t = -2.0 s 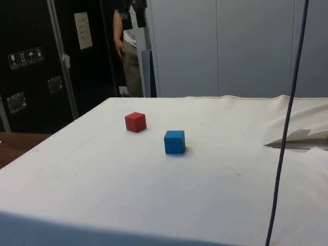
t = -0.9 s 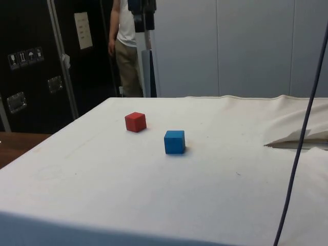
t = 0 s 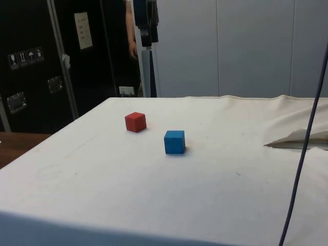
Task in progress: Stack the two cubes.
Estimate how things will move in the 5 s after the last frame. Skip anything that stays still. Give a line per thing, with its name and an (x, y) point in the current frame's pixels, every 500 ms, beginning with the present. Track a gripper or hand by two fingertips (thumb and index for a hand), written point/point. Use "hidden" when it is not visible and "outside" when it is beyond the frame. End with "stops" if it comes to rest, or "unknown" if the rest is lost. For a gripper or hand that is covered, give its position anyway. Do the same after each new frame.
robot gripper: (147, 46)/(154, 42) (150, 64)/(158, 57) (150, 79)/(158, 70) (149, 93)/(158, 82) (152, 107)/(159, 96) (154, 122)/(161, 110) (159, 134)/(166, 122) (162, 135)/(169, 122) (164, 136)/(170, 124) (167, 141)/(173, 127) (170, 146)/(175, 133)
human hand: (137, 55)/(136, 60) (119, 48)/(118, 53) (124, 48)/(122, 54) (136, 52)/(134, 58) outside outside (106, 58)/(104, 63) outside (137, 53)/(135, 57) outside (105, 48)/(103, 54)

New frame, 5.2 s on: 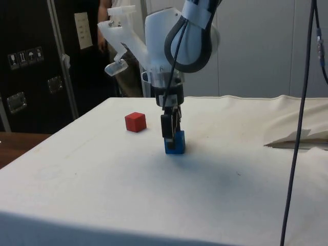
blue cube: (175, 142) (175, 142) (172, 132) (172, 119) (172, 107) (171, 96) (162, 90) (150, 86) (137, 87) (129, 88) (126, 90)
robot gripper: (171, 149)/(176, 135) (173, 150)/(176, 140) (170, 139)/(174, 130) (171, 127)/(174, 118) (170, 115)/(174, 106) (170, 103)/(173, 95) (159, 97)/(164, 89) (146, 93)/(152, 85) (134, 92)/(140, 86) (126, 94)/(132, 87) (124, 96)/(129, 89)
human hand: (105, 48)/(103, 54) outside (133, 63)/(132, 69) outside outside (120, 45)/(116, 50) (127, 53)/(124, 58) (134, 60)/(132, 66) outside (105, 41)/(102, 46) outside

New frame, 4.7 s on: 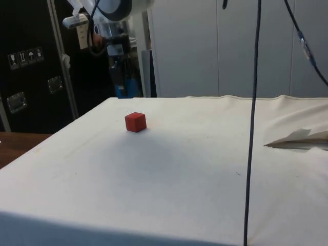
blue cube: (126, 89) (126, 90) (128, 97) (129, 103) (132, 107) stops
robot gripper: (124, 95)/(129, 88) (124, 96)/(129, 89) (125, 103)/(131, 96) (127, 109)/(132, 101) (130, 112)/(135, 105) (130, 113)/(135, 105) (130, 113)/(136, 106) (129, 114)/(136, 105) (128, 112)/(137, 102) (124, 102)/(134, 93) (119, 92)/(130, 84)
human hand: (101, 41)/(99, 46) outside outside outside outside outside outside outside outside outside (106, 48)/(104, 53)

